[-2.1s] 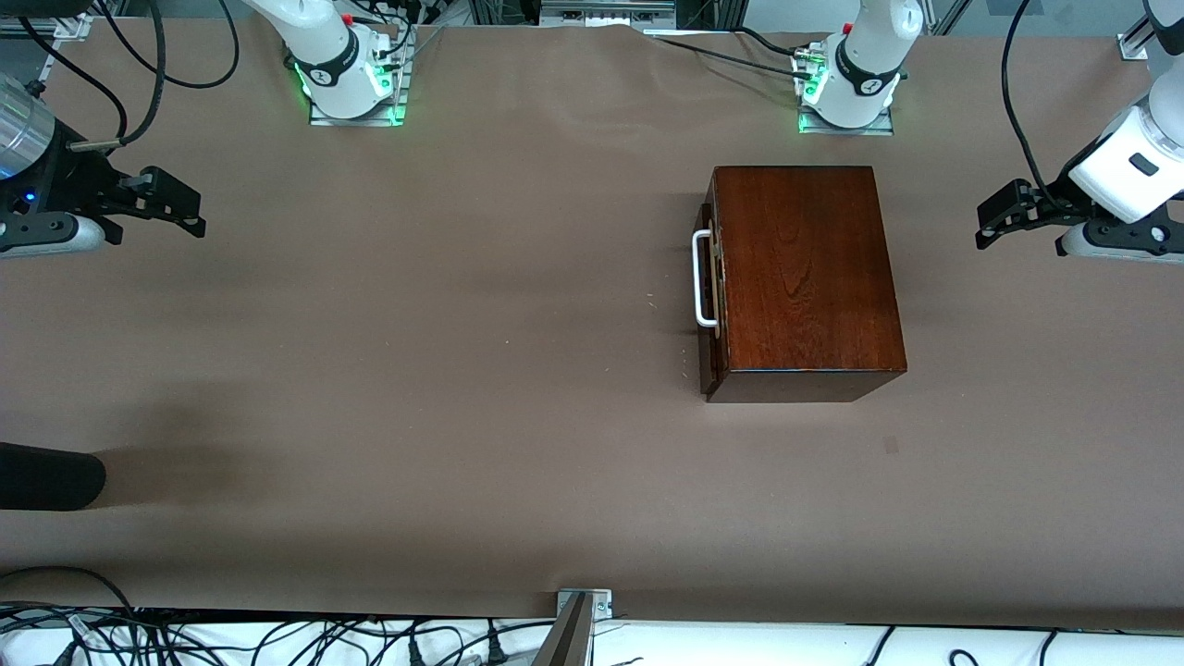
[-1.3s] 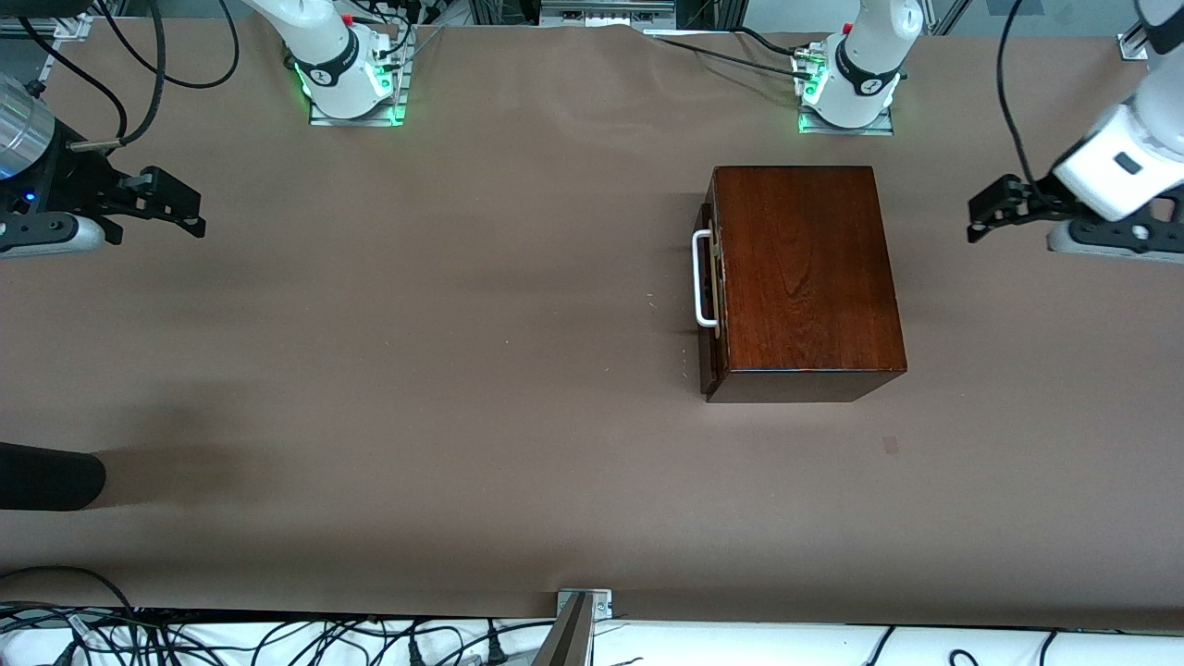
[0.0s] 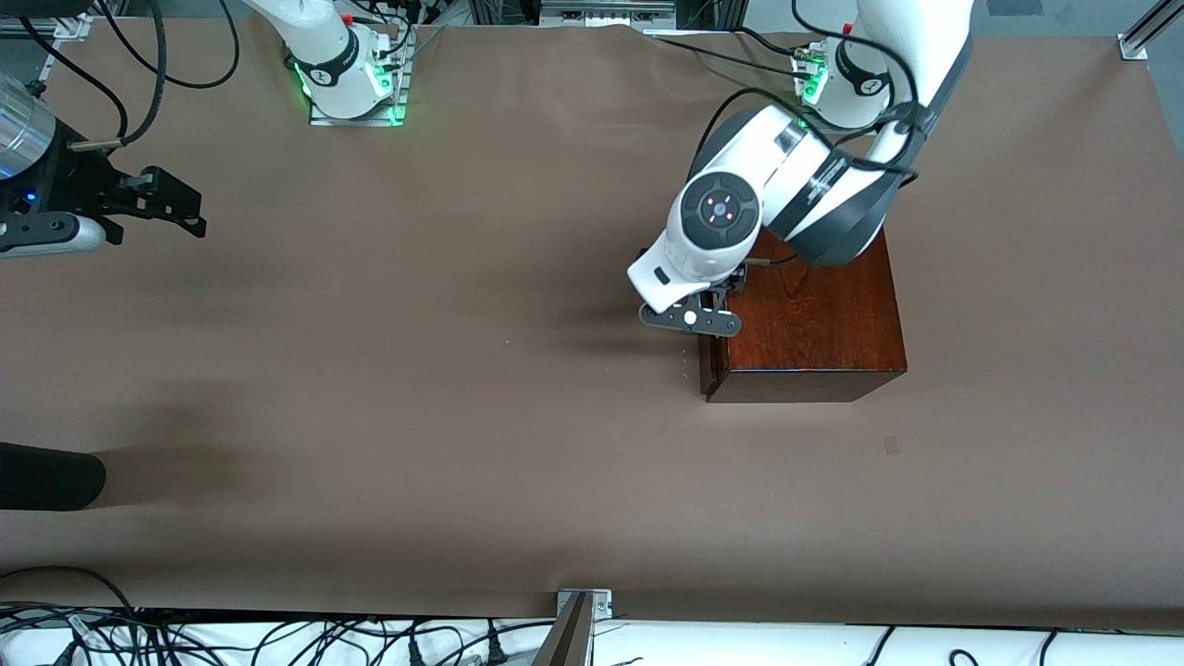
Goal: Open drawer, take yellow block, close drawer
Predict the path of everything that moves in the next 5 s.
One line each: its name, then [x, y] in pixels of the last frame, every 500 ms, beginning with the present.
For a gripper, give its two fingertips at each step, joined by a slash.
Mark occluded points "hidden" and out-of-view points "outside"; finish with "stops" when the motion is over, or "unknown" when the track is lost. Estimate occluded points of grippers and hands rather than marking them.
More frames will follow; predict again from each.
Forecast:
wooden drawer with white handle: [781, 281] [781, 281] [781, 281] [774, 281] [758, 281] [741, 281] [725, 281] [714, 281] stops
robot's left gripper: [660, 271]/[717, 279] [663, 262]/[715, 262] [654, 259]/[704, 257] [649, 262]/[699, 260] [623, 263]/[673, 262] [587, 257]/[637, 255] [578, 257]/[630, 255] [652, 240]/[714, 226] [802, 258]/[875, 246] [926, 269]/[1003, 276] [981, 246]/[1056, 261]
robot's right gripper: [124, 237]/[201, 231] [124, 237]/[201, 231] [124, 237]/[201, 231] [124, 237]/[201, 231] [125, 237]/[201, 231] [126, 237]/[202, 231] [127, 237]/[204, 231] [128, 243]/[205, 236] [240, 254]/[314, 235] [442, 206]/[493, 162] [596, 194]/[619, 143]

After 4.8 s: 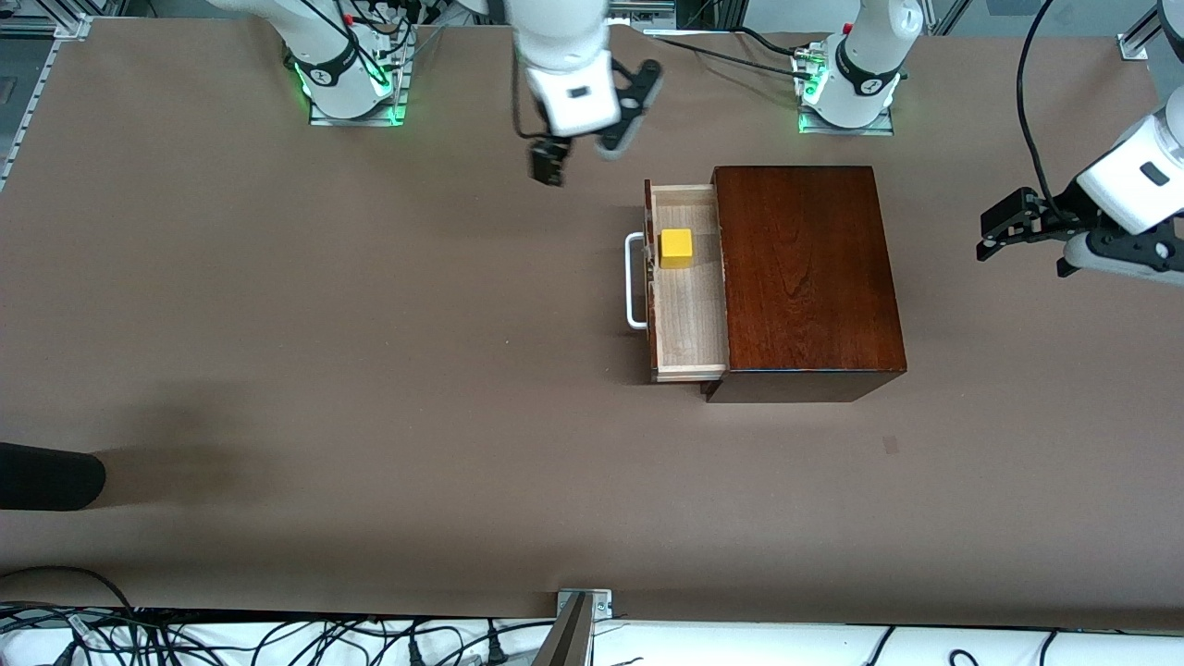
yellow block: [675, 246] [675, 246] [675, 246] [675, 246] [675, 246] [675, 246] [665, 247] [634, 252] [506, 314] [366, 346] [332, 342]
robot's left gripper: [984, 250]/[1059, 265] [978, 245]/[1051, 255] [977, 241]/[1050, 250] [977, 239]/[1050, 249] [973, 237]/[1047, 246] [973, 236]/[1047, 246] [974, 234]/[1048, 244] [970, 228]/[1044, 238] [908, 202]/[977, 221] [730, 182]/[786, 219] [635, 193]/[680, 232]
robot's right gripper: [556, 182]/[587, 132] [654, 208]/[665, 160] [678, 248]/[678, 202] [677, 252]/[676, 207] [673, 260]/[672, 215] [674, 265]/[673, 228] [675, 249]/[676, 222] [644, 247]/[655, 215] [491, 331]/[518, 299] [326, 341]/[358, 321] [311, 345]/[342, 336]

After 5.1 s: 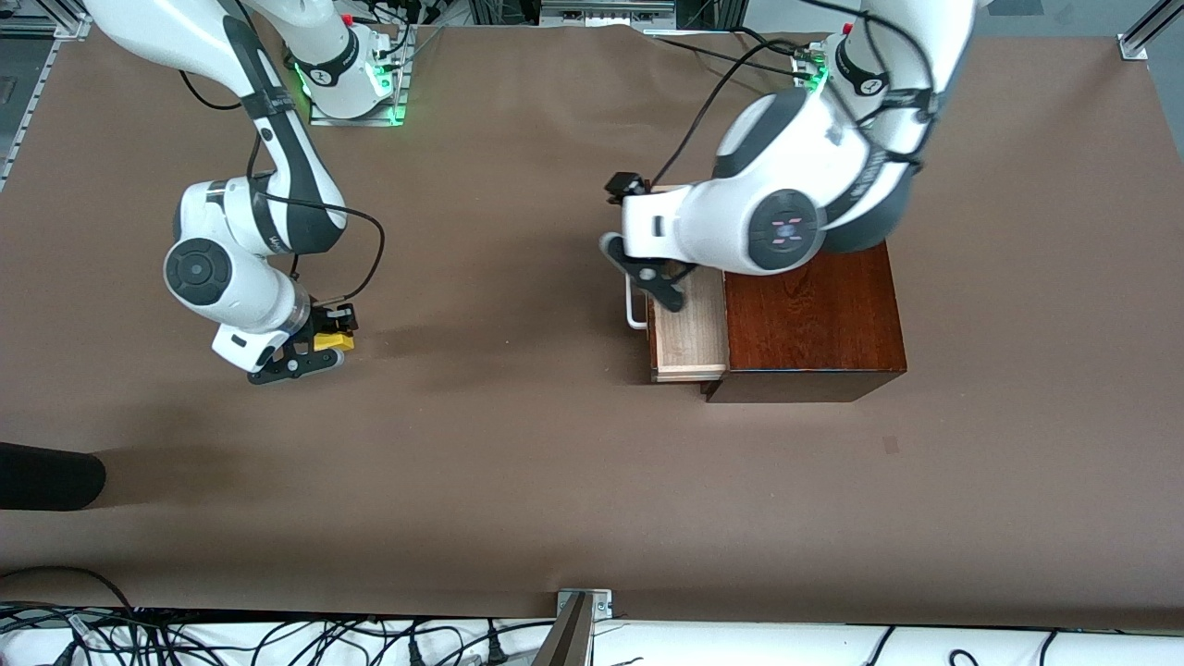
wooden drawer with white handle: [714, 281] [714, 281] [714, 281] [731, 281] [761, 281] [781, 281] stops
robot's left gripper: [619, 195]/[660, 238] [601, 215]/[614, 268] [612, 249]/[608, 299] [634, 244]/[630, 294] [683, 255]/[680, 306] [693, 258]/[691, 309] [690, 240]/[693, 298] [829, 247]/[861, 309] [938, 259]/[999, 298] [988, 245]/[1059, 251] [991, 227]/[1062, 232]
robot's right gripper: [316, 339]/[346, 332] [325, 330]/[353, 327] [317, 329]/[350, 328] [270, 349]/[325, 346] [220, 289]/[287, 280] [192, 273]/[264, 264] [169, 256]/[243, 248] stops

